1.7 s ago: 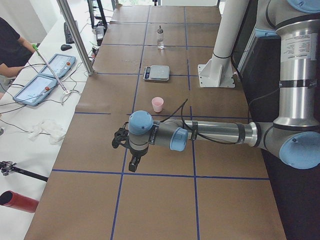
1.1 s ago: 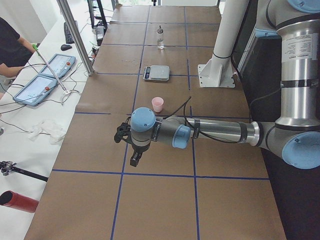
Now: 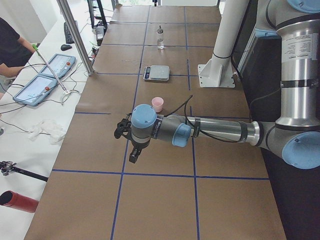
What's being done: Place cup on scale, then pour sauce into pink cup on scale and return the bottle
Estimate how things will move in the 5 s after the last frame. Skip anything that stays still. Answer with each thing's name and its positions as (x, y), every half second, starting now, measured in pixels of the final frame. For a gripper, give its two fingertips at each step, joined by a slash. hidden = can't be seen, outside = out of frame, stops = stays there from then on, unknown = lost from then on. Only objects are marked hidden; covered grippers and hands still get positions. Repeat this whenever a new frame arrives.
pink cup: (158, 104) (158, 104) (158, 104) (158, 104) (158, 104) (158, 104) (157, 101) (156, 95) (155, 90) (155, 76) (156, 68)
robot's left gripper: (134, 153)/(142, 138) (143, 124)/(149, 110) (151, 112)/(154, 100) (152, 110)/(155, 98) (153, 111)/(156, 100) (154, 113)/(157, 103) (156, 113)/(160, 103) (158, 109)/(158, 107) (156, 97)/(156, 97) (156, 74)/(156, 74) (158, 67)/(158, 67)

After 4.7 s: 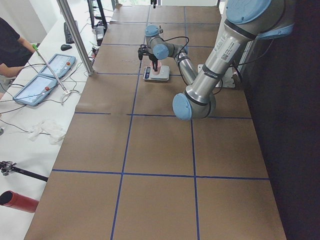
robot's left gripper: (157, 70)/(157, 69) (158, 68)/(158, 67) (159, 69)/(159, 69) (159, 69)/(159, 69) (159, 69)/(159, 67) (159, 65)/(160, 61) (158, 59)/(159, 53) (156, 57)/(157, 51) (156, 56)/(156, 50) (154, 58)/(154, 51) (148, 66)/(150, 60)
robot's right gripper: (156, 10)/(153, 6) (156, 10)/(153, 6) (156, 10)/(153, 7) (156, 10)/(153, 7) (156, 11)/(153, 8) (155, 11)/(152, 8) (155, 13)/(153, 10) (162, 18)/(160, 16) (170, 25)/(169, 23) (173, 34)/(172, 30) (172, 36)/(171, 31)

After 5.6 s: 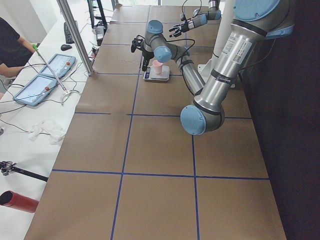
robot's right gripper: (170, 37)/(170, 32) (170, 37)/(170, 33) (170, 38)/(170, 33) (170, 40)/(169, 35) (167, 40)/(167, 35) (166, 40)/(166, 35) (163, 40)/(163, 35) (162, 40)/(162, 35) (161, 42)/(161, 36) stops

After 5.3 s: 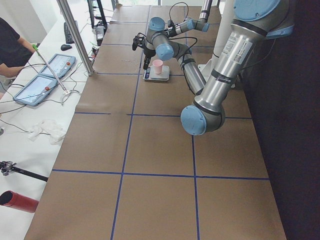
robot's left gripper: (145, 69)/(147, 63) (146, 69)/(148, 62) (145, 69)/(147, 63) (138, 75)/(141, 69) (134, 77)/(138, 72) (135, 79)/(138, 73) (136, 82)/(140, 76) (136, 89)/(140, 83) (134, 103)/(139, 97) (133, 116)/(139, 110) (137, 121)/(142, 114)
robot's right gripper: (159, 41)/(159, 37) (156, 42)/(156, 38) (154, 43)/(154, 38) (155, 47)/(155, 41) (155, 49)/(154, 42) (154, 47)/(152, 39) (153, 47)/(152, 39) (152, 49)/(151, 42) stops

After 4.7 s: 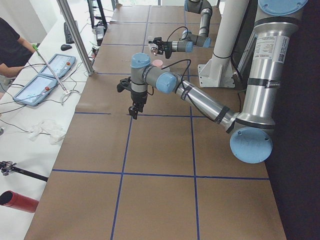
clear glass sauce bottle: (153, 46) (152, 46) (152, 45) (151, 45) (151, 45) (152, 45) (153, 45) (154, 44) (156, 41) (158, 40) (160, 39)
robot's left gripper: (135, 119)/(141, 112) (137, 121)/(143, 115) (138, 121)/(144, 115) (139, 122)/(145, 115) (139, 121)/(145, 115) (139, 120)/(145, 113) (139, 119)/(145, 112) (139, 119)/(145, 112) (139, 119)/(145, 112) (139, 119)/(145, 113) (141, 122)/(147, 114)
robot's right gripper: (151, 50)/(150, 43) (151, 49)/(149, 43) (150, 49)/(149, 43) (150, 48)/(149, 42) (150, 47)/(149, 41) (150, 46)/(149, 38) (151, 49)/(150, 41) (151, 49)/(151, 41) (153, 47)/(152, 40) (157, 44)/(157, 38) (159, 42)/(159, 37)

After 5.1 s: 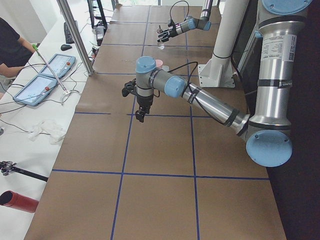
robot's right gripper: (159, 41)/(159, 37) (157, 40)/(158, 36) (157, 40)/(158, 36) (157, 41)/(158, 37) (157, 41)/(158, 37) (157, 41)/(158, 37) (158, 42)/(159, 36) (158, 42)/(159, 36) (160, 42)/(161, 37) (165, 42)/(166, 36) (172, 39)/(171, 34)

